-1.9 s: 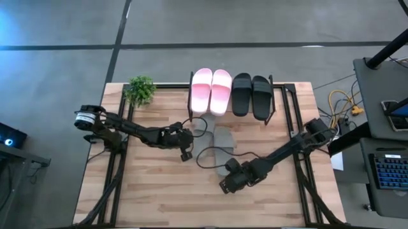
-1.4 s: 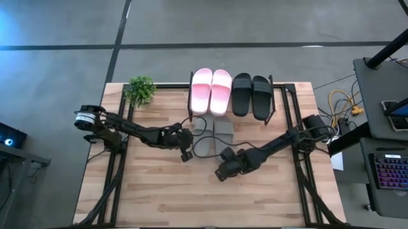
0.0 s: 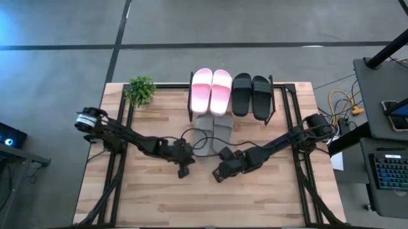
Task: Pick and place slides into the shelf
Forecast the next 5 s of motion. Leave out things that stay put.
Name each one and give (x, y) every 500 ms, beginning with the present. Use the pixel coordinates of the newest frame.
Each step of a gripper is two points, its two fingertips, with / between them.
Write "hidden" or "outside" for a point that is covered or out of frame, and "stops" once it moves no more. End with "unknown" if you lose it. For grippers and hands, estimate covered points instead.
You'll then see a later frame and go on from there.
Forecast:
gray slide sandal: (203, 136) (202, 132) (202, 121) (203, 113) stops
gray slide sandal: (222, 135) (222, 134) (222, 134) (222, 134) (222, 132) (222, 126) (222, 118) (221, 112) stops
robot's left gripper: (195, 162)/(195, 162) (201, 155)/(201, 155) (199, 139)/(199, 139) (201, 135)/(201, 135) (197, 150)/(197, 150) (193, 159)/(193, 159) (191, 155)/(191, 156) (191, 155)/(191, 156) (189, 153)/(189, 153) stops
robot's right gripper: (218, 168)/(220, 166) (219, 163)/(220, 162) (224, 164)/(225, 163) (224, 166)/(226, 165) (223, 162)/(225, 161) (221, 155)/(223, 154) (222, 142)/(224, 141) (219, 134)/(220, 133) (224, 139)/(226, 139) (231, 137)/(233, 136) (221, 129)/(223, 128)

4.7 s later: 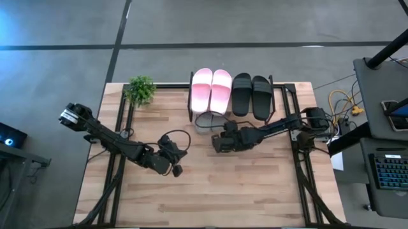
robot's left gripper: (187, 153)/(187, 153) (187, 153)/(187, 153) (187, 153)/(187, 153) (187, 153)/(187, 153) (187, 153)/(187, 153) (188, 153)/(188, 153) (198, 145)/(198, 146) (204, 139)/(204, 139) (205, 134)/(205, 134) (204, 132)/(205, 132) (209, 150)/(209, 150)
robot's right gripper: (224, 133)/(225, 133) (221, 129)/(222, 128) (222, 131)/(224, 131) (226, 130)/(228, 129) (221, 129)/(223, 128) (217, 144)/(218, 143) (234, 155)/(236, 154) (239, 160)/(241, 160) stops

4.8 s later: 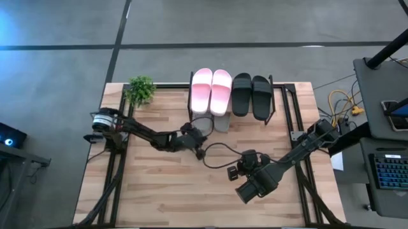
robot's left gripper: (207, 137)/(207, 138) (201, 176)/(201, 176) (180, 164)/(179, 165) (182, 170)/(182, 170) (188, 148)/(188, 148) (178, 123)/(178, 123) (165, 124)/(165, 124) (160, 128)/(160, 129) (160, 124)/(160, 124) stops
robot's right gripper: (239, 160)/(241, 159) (227, 167)/(228, 166) (239, 141)/(240, 141) (244, 150)/(244, 149) (245, 139)/(245, 139) (258, 133)/(258, 133) (266, 142)/(266, 141) (266, 145)/(266, 145) (265, 147)/(265, 147) (261, 131)/(261, 131) (257, 135)/(257, 135)

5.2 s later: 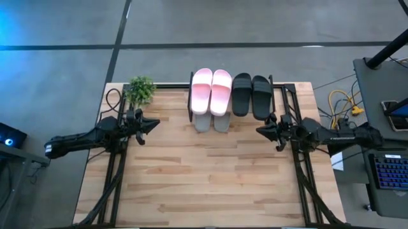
robot's left gripper: (161, 122)/(161, 122) (161, 122)/(161, 123) (161, 123)/(161, 123) (161, 123)/(161, 123) (162, 128)/(162, 128) (163, 136)/(163, 136) stops
robot's right gripper: (256, 130)/(256, 130) (256, 130)/(256, 130) (255, 133)/(255, 133) (259, 138)/(259, 138) (264, 141)/(263, 141) stops

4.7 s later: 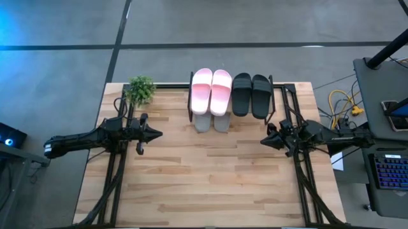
robot's right gripper: (261, 143)/(261, 142) (259, 143)/(259, 143) (259, 138)/(258, 138) (258, 133)/(258, 133) stops

